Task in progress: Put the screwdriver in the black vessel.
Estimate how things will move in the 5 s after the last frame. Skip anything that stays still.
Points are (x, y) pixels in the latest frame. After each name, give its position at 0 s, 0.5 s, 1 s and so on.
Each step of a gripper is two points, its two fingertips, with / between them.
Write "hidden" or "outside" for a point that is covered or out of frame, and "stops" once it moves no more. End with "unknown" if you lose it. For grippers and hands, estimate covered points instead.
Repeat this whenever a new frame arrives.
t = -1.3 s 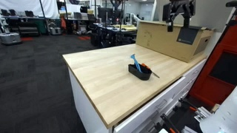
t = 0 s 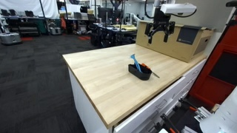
gripper: (164, 42)/(150, 43) (163, 47)/(151, 49) (160, 53)/(151, 54) (160, 53)/(150, 54) (157, 60)/(148, 62) (158, 62)/(150, 64) (155, 64)/(147, 67) (153, 65)/(146, 68) (151, 68)/(147, 70) (149, 69)/(147, 70) (149, 64)/(146, 65)

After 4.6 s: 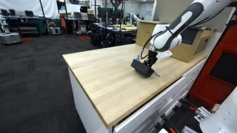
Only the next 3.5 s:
orange-handled screwdriver: (150, 69) (149, 64) (143, 60) (137, 56) (136, 60) (134, 65) (134, 68) (134, 69)
black oval vessel: (143, 68) (139, 72) stops
blue plastic tool: (140, 64) (133, 63) stops
gripper: (149, 68)/(147, 69) (148, 63)/(146, 64) (144, 57)/(142, 58) (136, 55)/(134, 56) (135, 61)/(133, 63) (133, 64)/(132, 66) (134, 63)/(131, 68) (138, 59)/(134, 66)

